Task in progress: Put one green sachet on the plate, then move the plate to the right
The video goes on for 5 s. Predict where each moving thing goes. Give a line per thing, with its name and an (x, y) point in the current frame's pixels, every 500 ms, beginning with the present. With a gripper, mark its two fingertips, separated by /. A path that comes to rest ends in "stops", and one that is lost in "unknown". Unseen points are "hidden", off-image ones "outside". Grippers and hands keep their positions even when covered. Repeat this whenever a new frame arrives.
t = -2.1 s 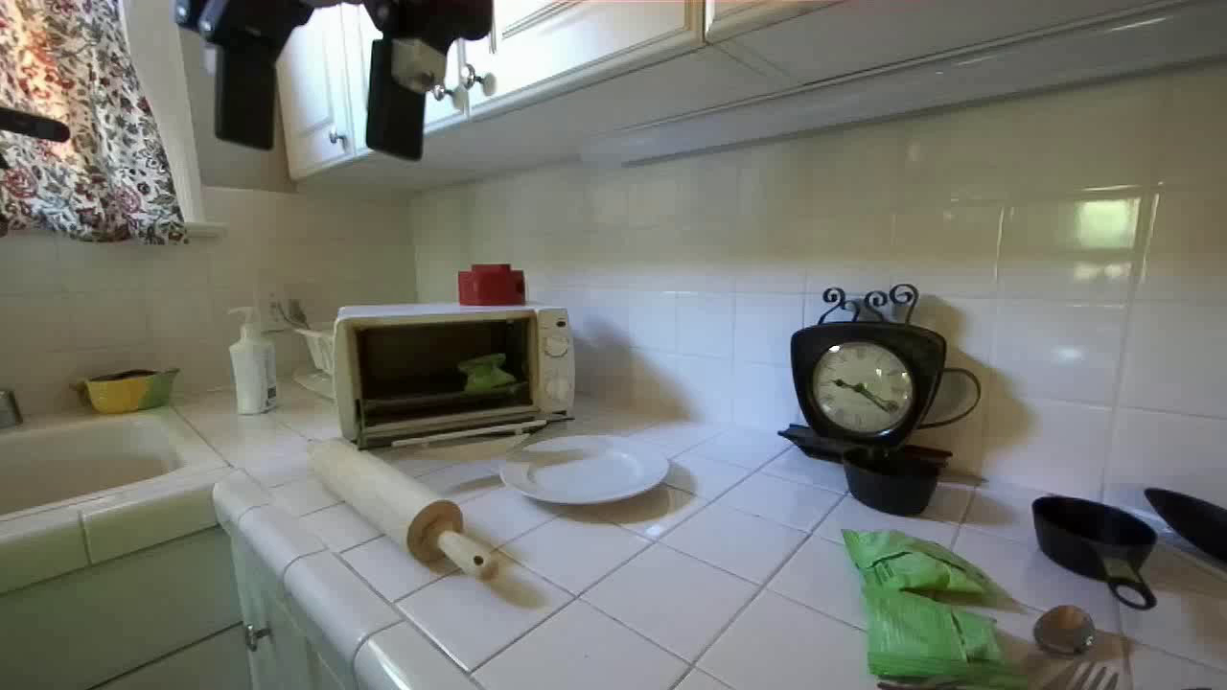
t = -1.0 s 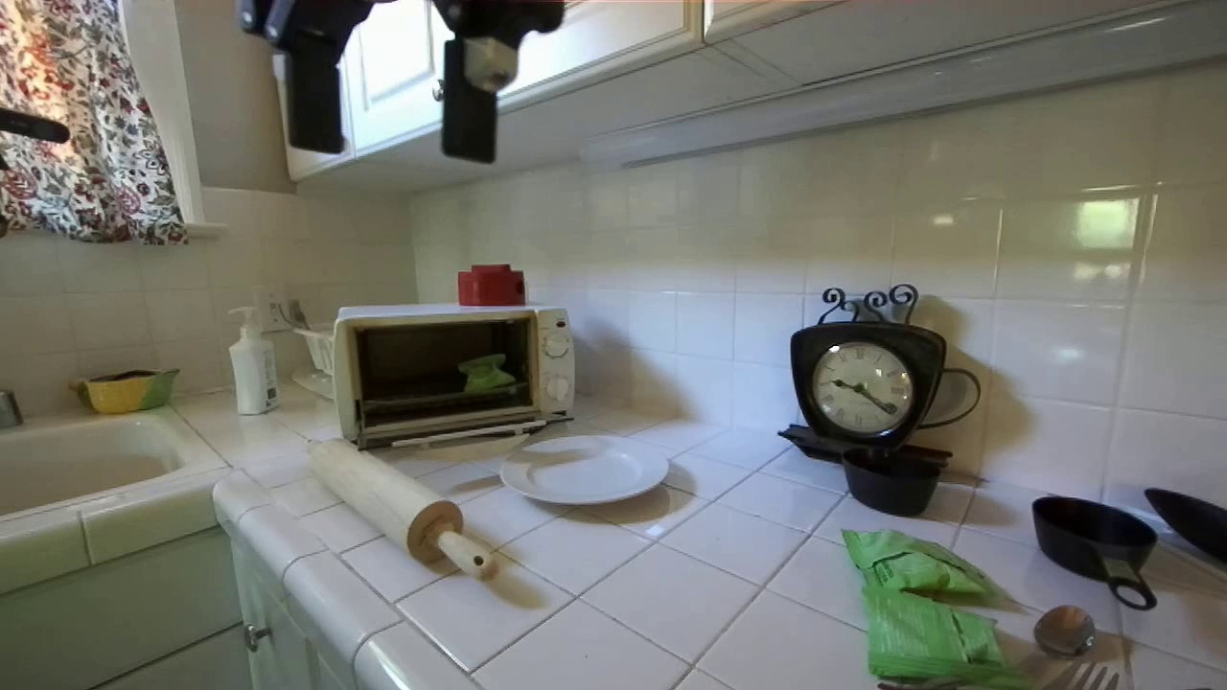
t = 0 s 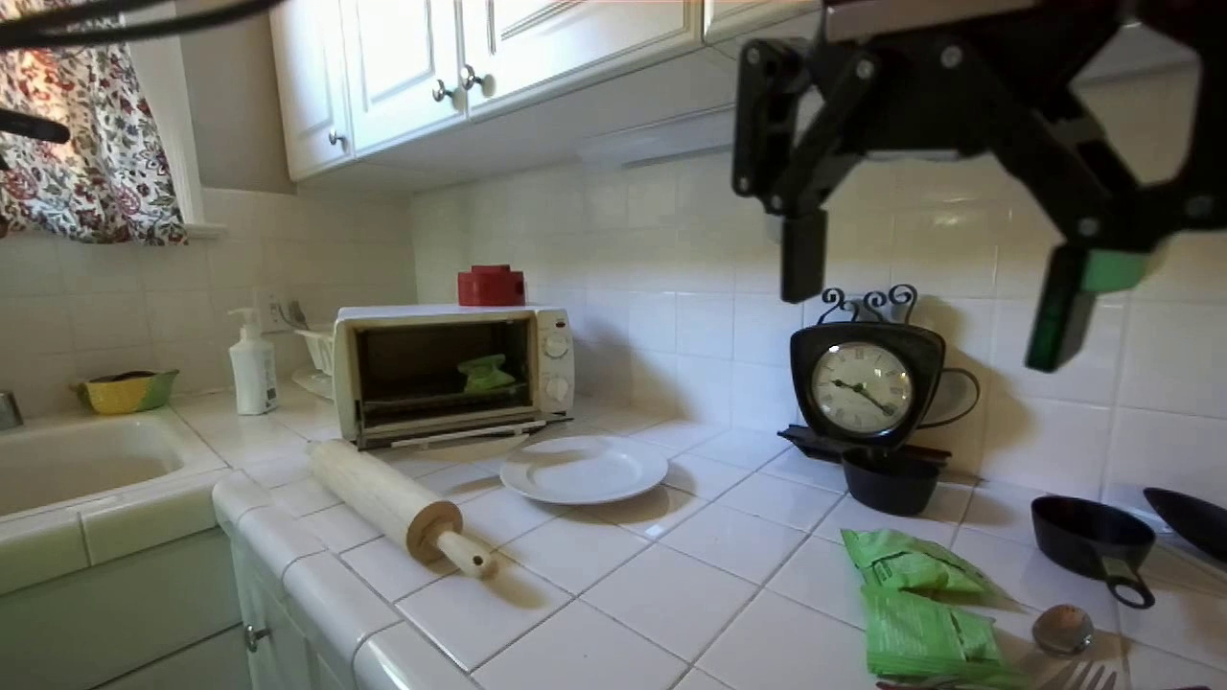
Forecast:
green sachet: (934, 636) (934, 636) (934, 636) (934, 636) (934, 636) (934, 636) (934, 636) (933, 636) (926, 633) (908, 618) (886, 581)
gripper: (1040, 361)/(810, 301) (1152, 439)/(915, 372) (1155, 436)/(917, 370) (1195, 504)/(939, 436) (1048, 522)/(878, 478) (1019, 567)/(869, 520) (1020, 643)/(868, 581) (1012, 646)/(868, 589) (970, 633)/(891, 602) (935, 608)/(929, 606) (911, 522)/(910, 521)

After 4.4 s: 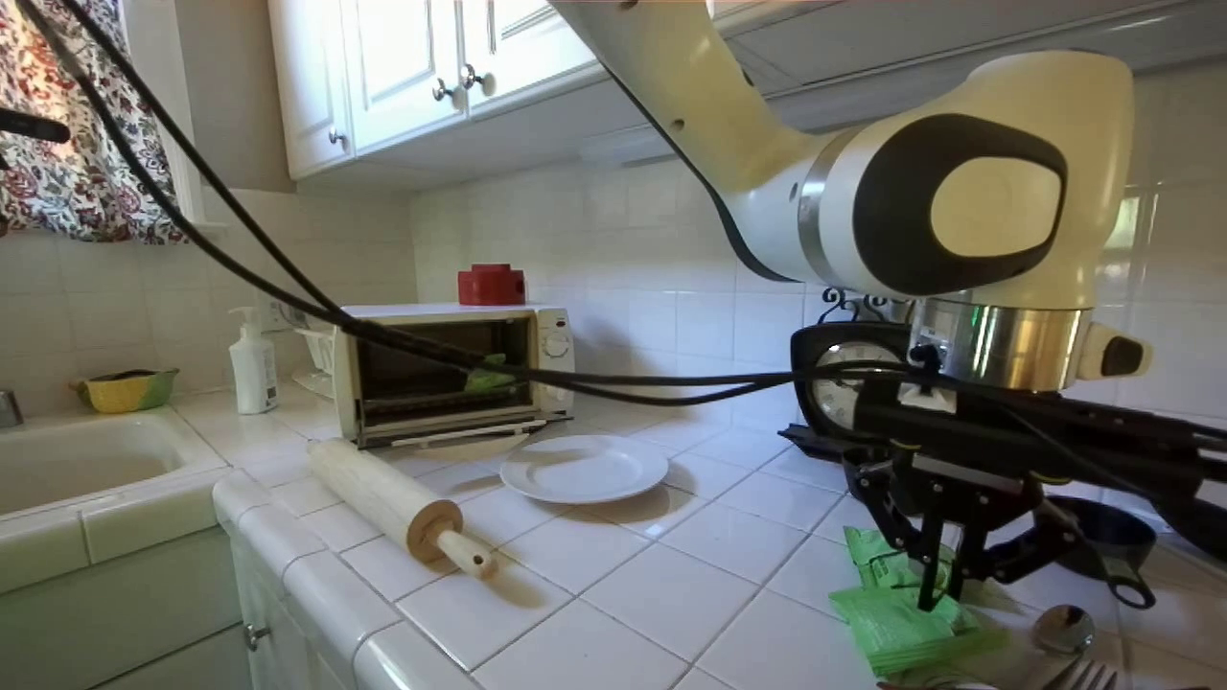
green sachet: (913, 625) (890, 588) (868, 552) (846, 516) (807, 489) (729, 448) (678, 433) (659, 423) (672, 428) (664, 418) (655, 408)
gripper: (943, 613)/(922, 605) (918, 548)/(917, 548) (862, 489)/(861, 489) (844, 486)/(843, 486) (810, 460)/(809, 460) (720, 434)/(719, 435) (661, 419)/(660, 419) (624, 414)/(624, 414) (668, 416)/(667, 416) (671, 401)/(670, 401) (642, 393)/(641, 394)

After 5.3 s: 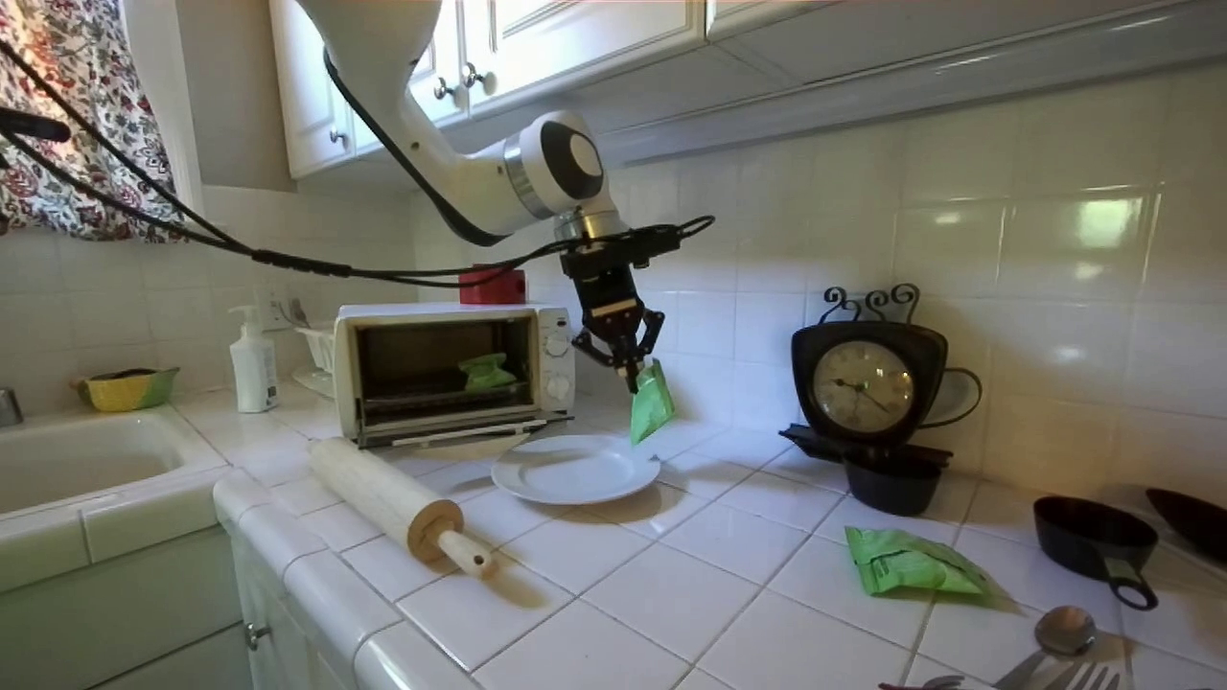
green sachet: (650, 402) (625, 418) (600, 434) (576, 447) (561, 456) (561, 464) (560, 472) stops
gripper: (635, 392)/(635, 392) (617, 425)/(616, 425) (598, 420)/(598, 420) (575, 425)/(574, 425) (566, 443)/(566, 443) (584, 456)/(583, 456) (609, 460)/(574, 459) (637, 448)/(567, 449) (653, 450)/(581, 450) (686, 474)/(610, 469) (721, 490)/(647, 476)

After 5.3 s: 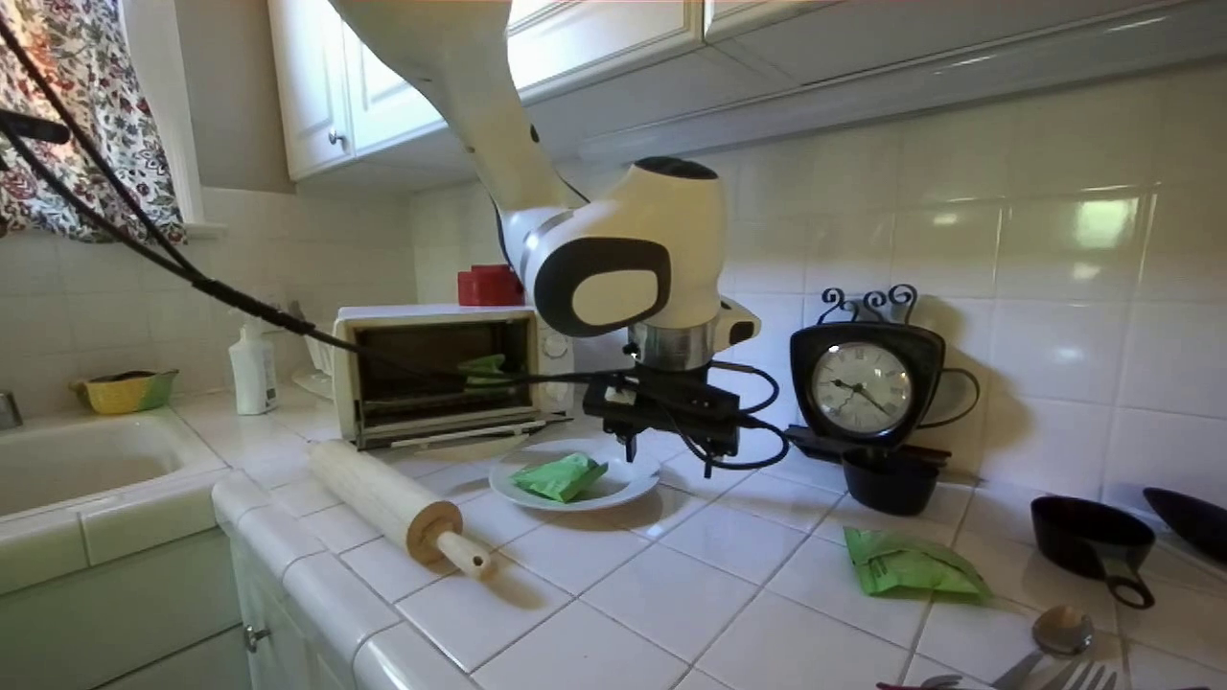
green sachet: (560, 475) (560, 475) (562, 477) (581, 477) stops
gripper: (704, 475)/(634, 460) (676, 465)/(608, 446) (668, 493)/(599, 469) (685, 500)/(615, 473) (691, 465)/(622, 434) (681, 467)/(616, 430) (675, 482)/(615, 433) (673, 469)/(617, 405) (676, 468)/(623, 406) (680, 480)/(634, 427) (660, 471)/(636, 443)

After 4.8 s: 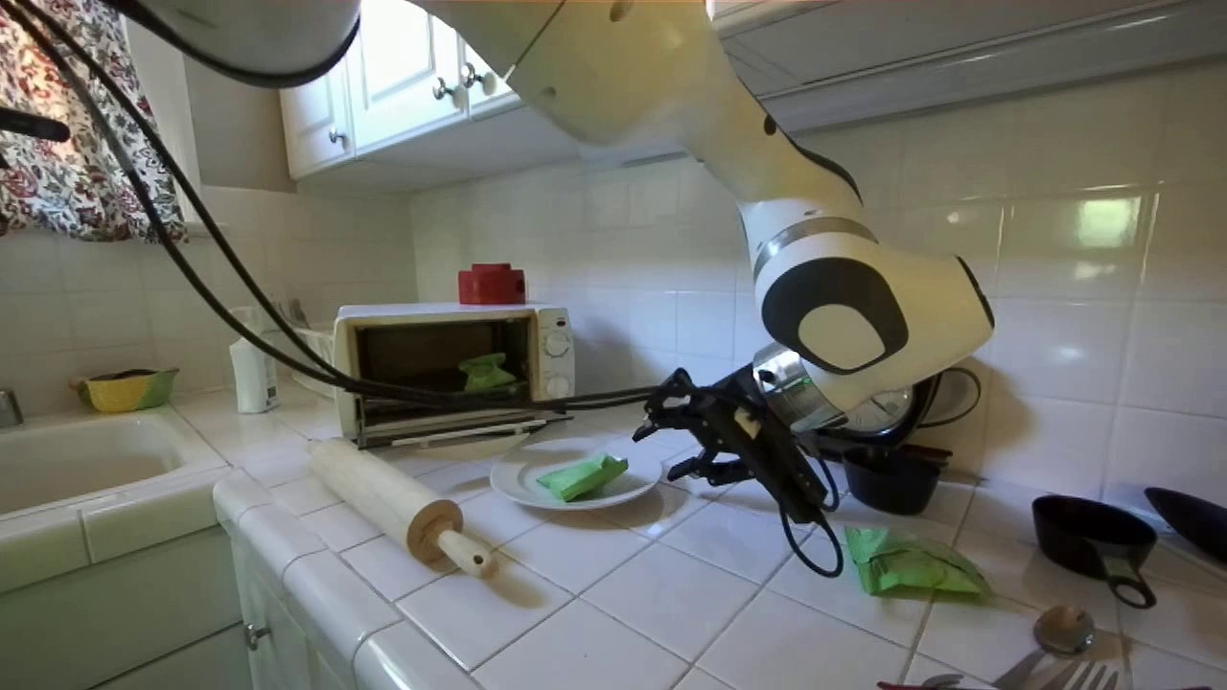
green sachet: (581, 477) (580, 477) (576, 476) (578, 475) (594, 480) (612, 488) (631, 498) (641, 508) (645, 515) stops
white plate: (575, 473) (574, 473) (570, 472) (571, 472) (587, 478) (607, 485) (628, 495) (639, 506) (646, 512) (650, 519) (652, 521)
gripper: (667, 475)/(634, 437) (661, 476)/(635, 446) (652, 472)/(641, 459) (647, 466)/(644, 462) (663, 472)/(660, 468) (693, 482)/(690, 477) (718, 500)/(715, 495) (733, 512)/(729, 506) (742, 520)/(739, 514) (755, 541)/(732, 501) (781, 567)/(736, 498)

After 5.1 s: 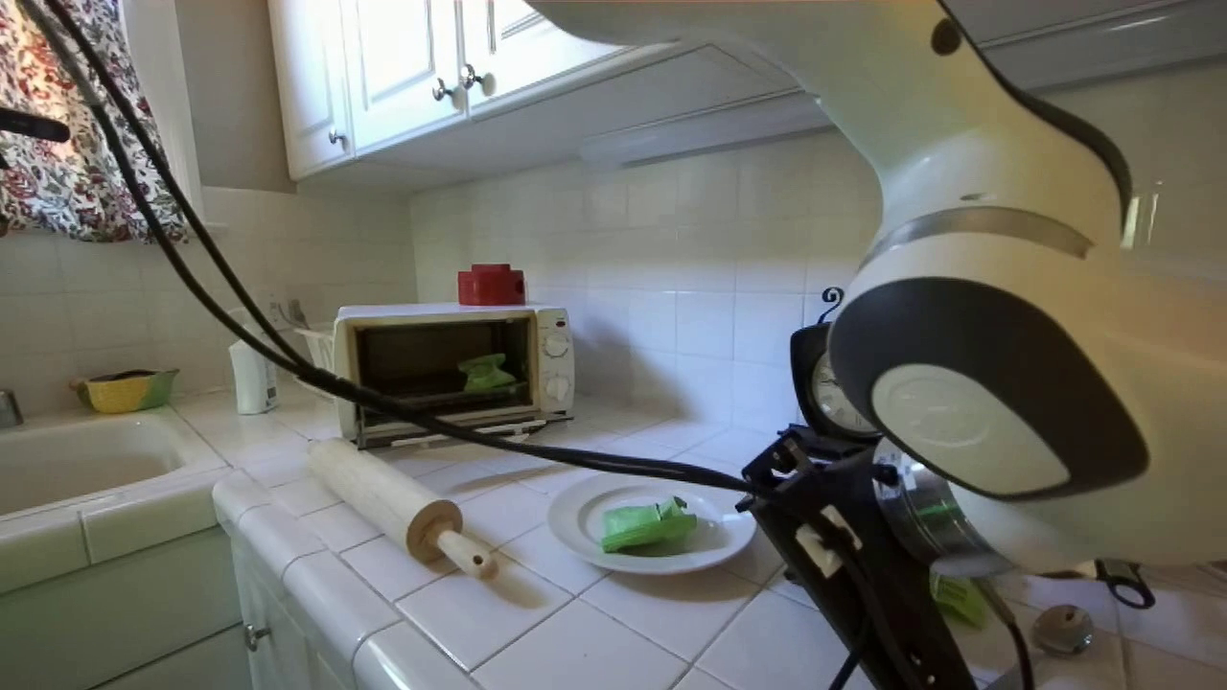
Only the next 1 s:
gripper: (784, 567)/(741, 506) (767, 535)/(715, 483) (701, 522)/(639, 464)

